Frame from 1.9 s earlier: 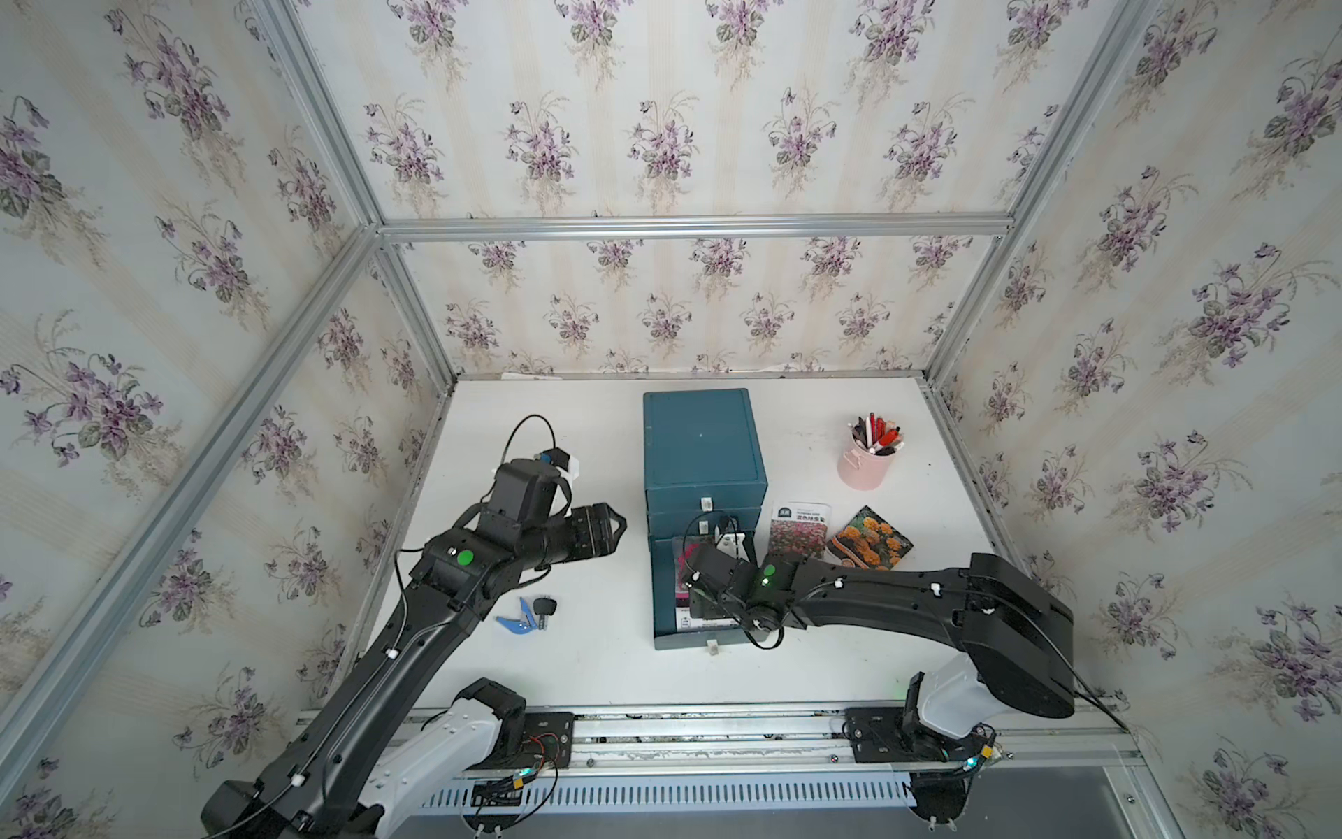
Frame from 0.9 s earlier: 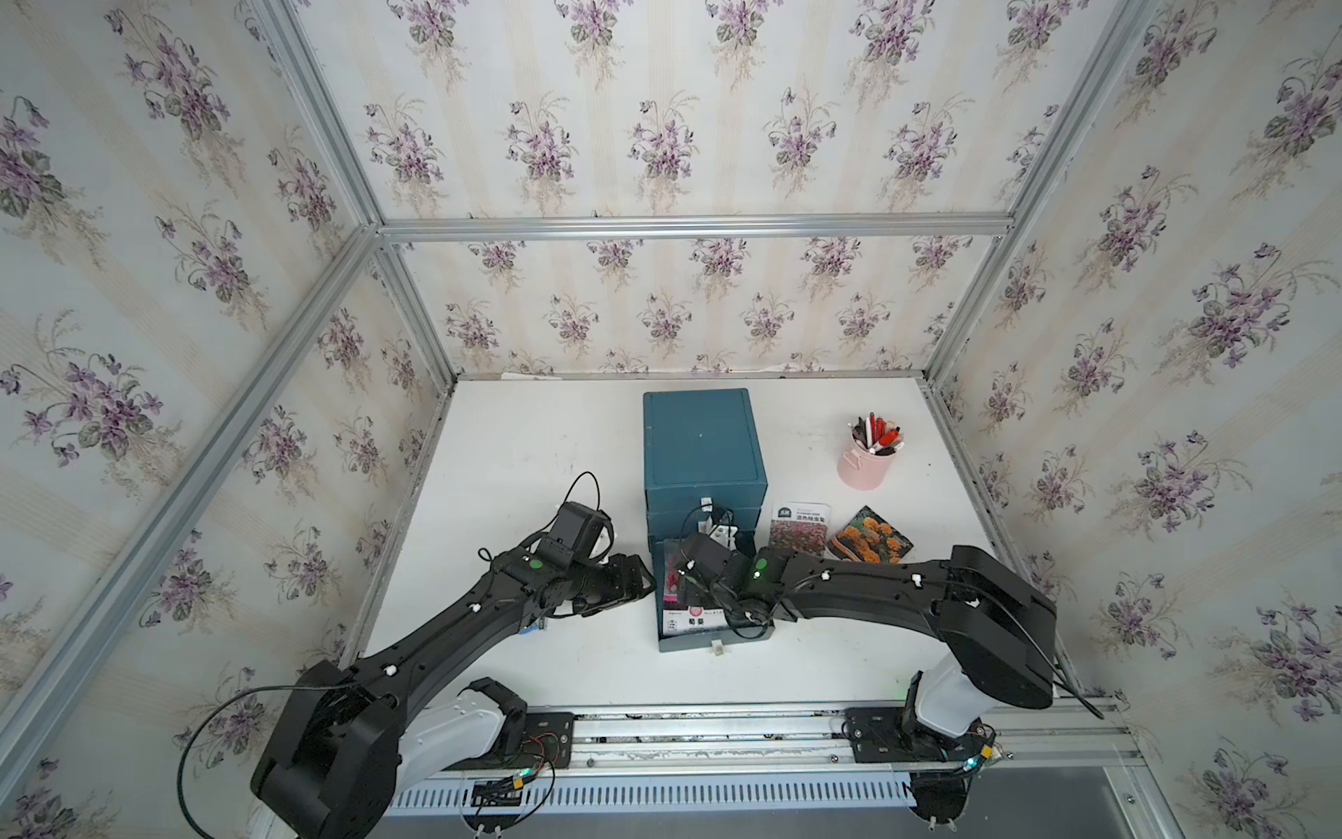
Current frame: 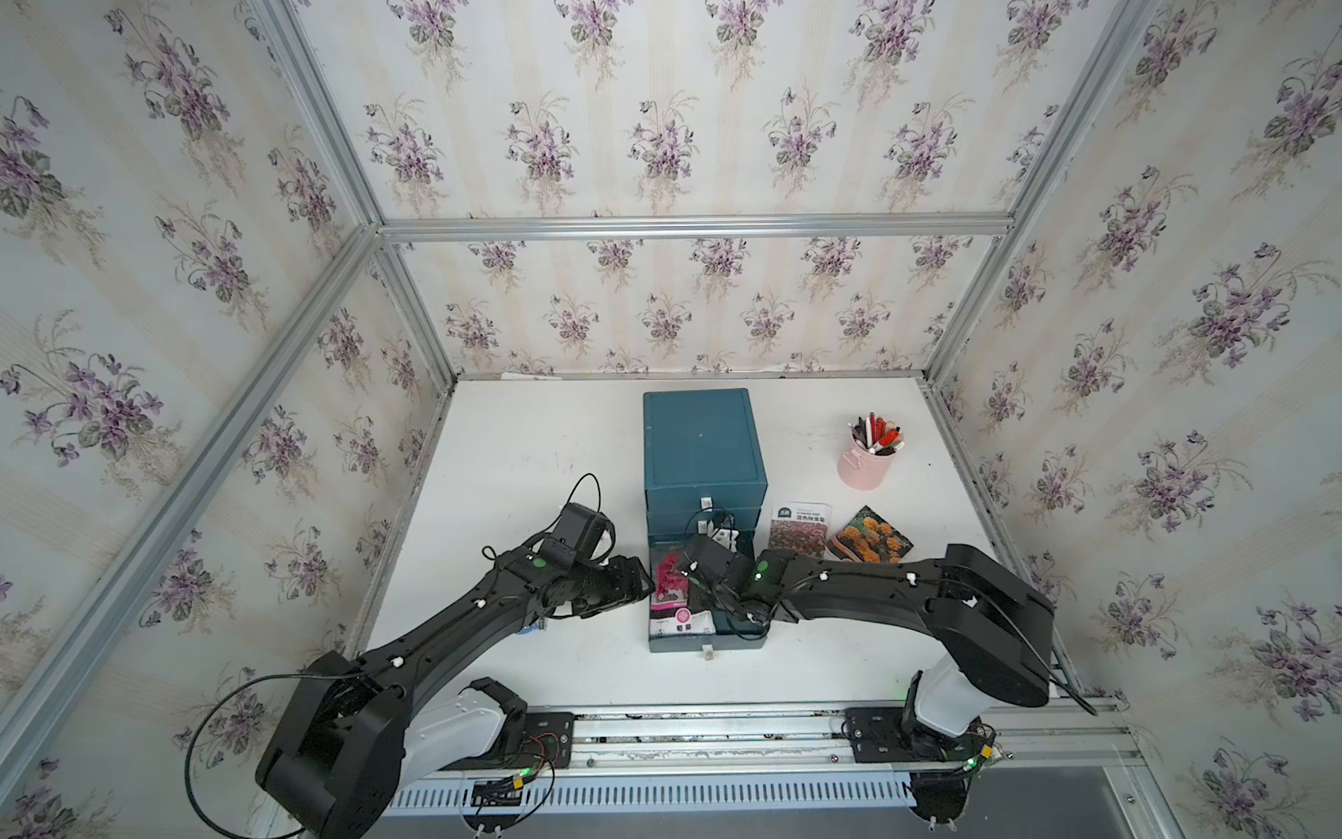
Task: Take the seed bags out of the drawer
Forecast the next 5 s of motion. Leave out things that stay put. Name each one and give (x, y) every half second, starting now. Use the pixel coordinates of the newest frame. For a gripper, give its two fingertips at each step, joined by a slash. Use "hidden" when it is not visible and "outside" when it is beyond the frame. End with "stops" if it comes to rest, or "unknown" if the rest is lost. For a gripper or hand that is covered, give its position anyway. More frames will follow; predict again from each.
pink flower seed bag: (684, 587) (684, 591) (774, 566) (839, 602) (835, 621) stops
teal drawer: (705, 594) (705, 600) (709, 604) (709, 604) (709, 604) (709, 604) (709, 602) (709, 594) (705, 584) (703, 578) (700, 566)
robot's left gripper: (620, 599)/(654, 588) (620, 600)/(654, 588) (617, 585)/(652, 576) (603, 539)/(643, 533) (600, 483)/(644, 476) (623, 461)/(663, 452) (634, 462)/(670, 455) stops
robot's right gripper: (702, 585)/(703, 585) (696, 576)/(698, 577) (799, 556)/(801, 557) (859, 600)/(861, 601) (784, 588)/(830, 594) (758, 614)/(790, 616) (762, 621)/(775, 621) (765, 610)/(768, 610) (760, 599)/(762, 599) (757, 591)/(759, 591) (710, 577)/(756, 566)

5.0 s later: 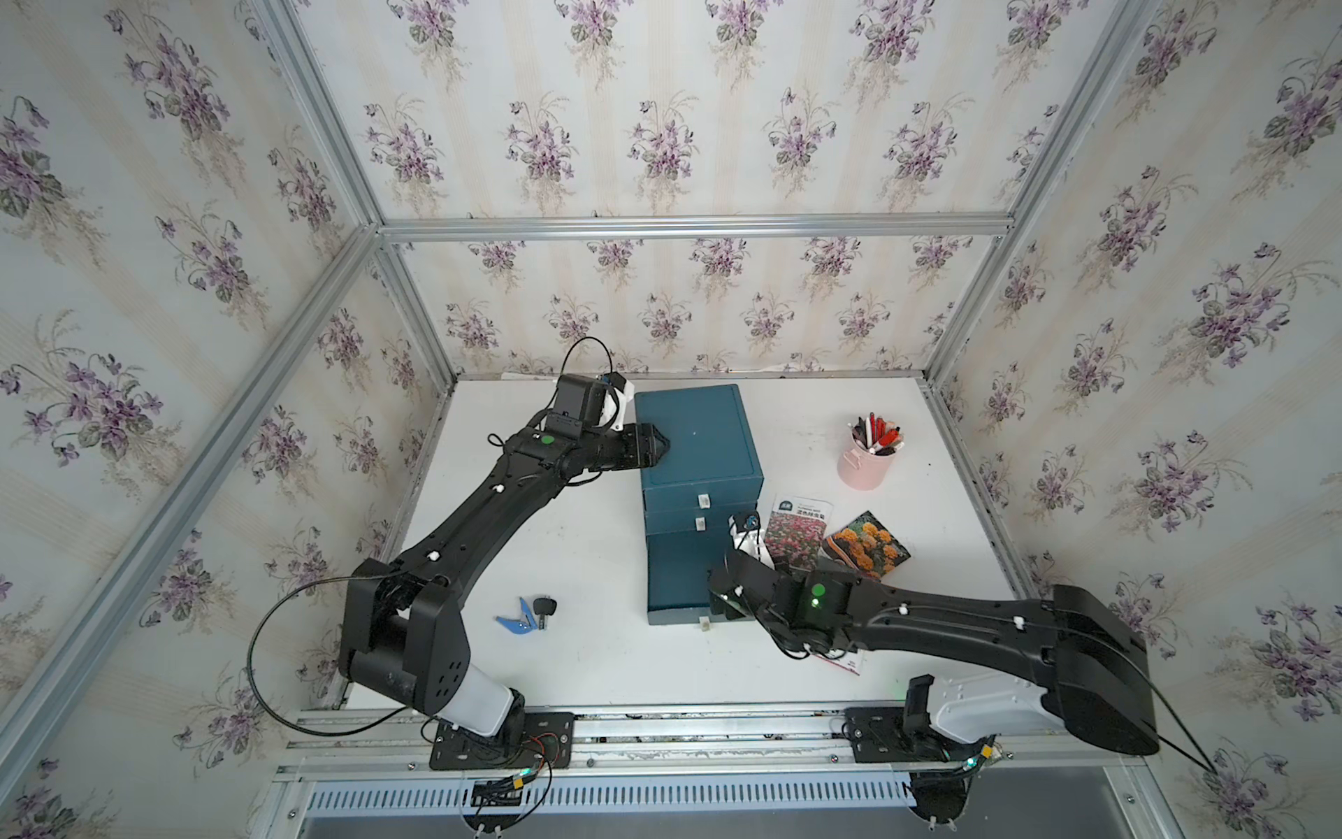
teal drawer: (700, 566) (700, 554) (700, 541) (695, 522) (688, 512) stops
robot's left gripper: (634, 454)/(666, 450) (635, 453)/(666, 449) (633, 452)/(665, 449) (632, 452)/(663, 450) (628, 452)/(659, 450) (625, 453)/(657, 451) (586, 422)/(634, 420) (467, 429)/(535, 417) (446, 516)/(501, 500) (456, 512)/(509, 494) (496, 495)/(547, 492)
robot's right gripper: (710, 577)/(756, 566) (711, 662)/(754, 644) (683, 604)/(723, 589) (654, 583)/(692, 561) (649, 575)/(686, 550) (654, 569)/(695, 543) (741, 479)/(804, 473) (904, 454)/(960, 486) (929, 507)/(976, 543) (887, 497)/(939, 519) (866, 476)/(918, 487)

